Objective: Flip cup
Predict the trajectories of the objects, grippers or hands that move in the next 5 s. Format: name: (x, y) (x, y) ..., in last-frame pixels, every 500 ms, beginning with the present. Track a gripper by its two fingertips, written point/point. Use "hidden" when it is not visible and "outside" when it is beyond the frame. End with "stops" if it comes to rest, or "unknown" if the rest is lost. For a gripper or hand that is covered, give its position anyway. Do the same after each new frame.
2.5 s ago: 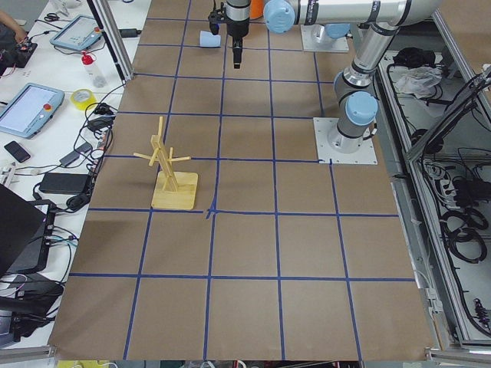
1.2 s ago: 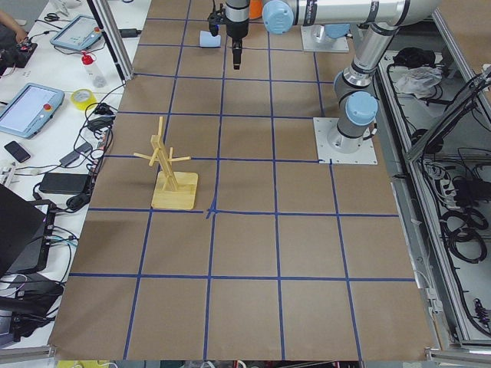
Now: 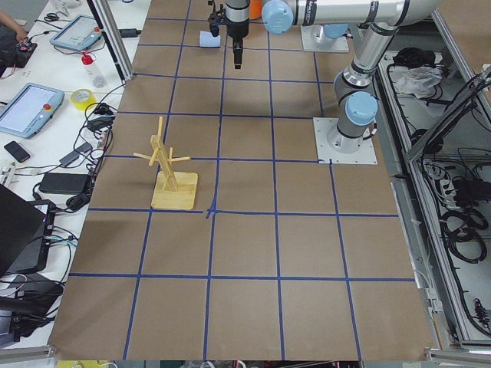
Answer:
light blue cup: (210, 39) (210, 39) (210, 39) (210, 39) (210, 39) (210, 39) (209, 47) (211, 56) (215, 66) (219, 75) (221, 79)
robot's right gripper: (211, 5)/outside (202, 28)/(204, 17) (205, 38)/(206, 27) (205, 45)/(207, 35) (206, 47)/(207, 38) (208, 46)/(208, 43) (208, 49)/(207, 46) (215, 63)/(211, 61) (221, 73)/(216, 71) (223, 82)/(218, 81) (223, 84)/(218, 83)

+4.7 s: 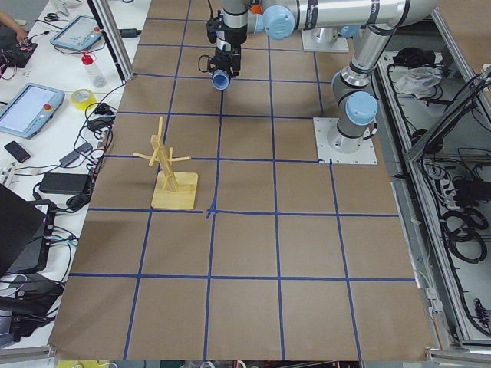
robot's left gripper: (236, 76)/(235, 60) (236, 79)/(235, 63) (236, 79)/(235, 62) (236, 78)/(235, 62) (234, 79)/(233, 63) (232, 77)/(231, 59) (229, 73)/(229, 54) (224, 74)/(225, 56) (222, 81)/(223, 62) (220, 87)/(221, 68) (218, 89)/(219, 71)
robot's right gripper: (223, 84)/(218, 82) (226, 84)/(215, 81) (228, 82)/(211, 77) (222, 68)/(206, 63) (218, 35)/(203, 28) (221, 10)/outside outside outside outside outside outside

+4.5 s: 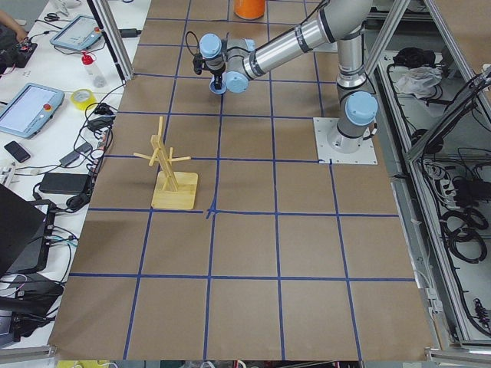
light blue cup: (219, 82) (219, 82) (219, 82) (216, 80) (211, 76) (207, 72) (199, 75) (190, 82) (187, 86) (187, 89) (191, 93)
robot's left gripper: (220, 87)/(221, 69) (218, 89)/(219, 71) (218, 86)/(219, 68) (220, 81)/(220, 73) (218, 77)/(216, 72) (205, 65)/(204, 64) (195, 71)/(195, 70) (187, 74)/(187, 73) (186, 77)/(186, 76) (186, 80)/(187, 79) (190, 84)/(190, 83)

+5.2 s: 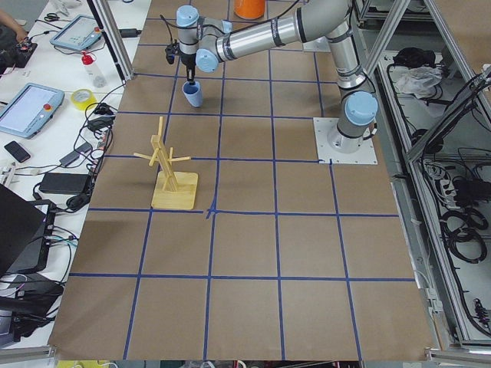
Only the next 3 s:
robot's left gripper: (192, 86)/(192, 85) (193, 88)/(193, 81) (194, 74)/(195, 60) (194, 64)/(196, 49) (198, 69)/(199, 54) (203, 67)/(205, 51) (215, 74)/(216, 59)

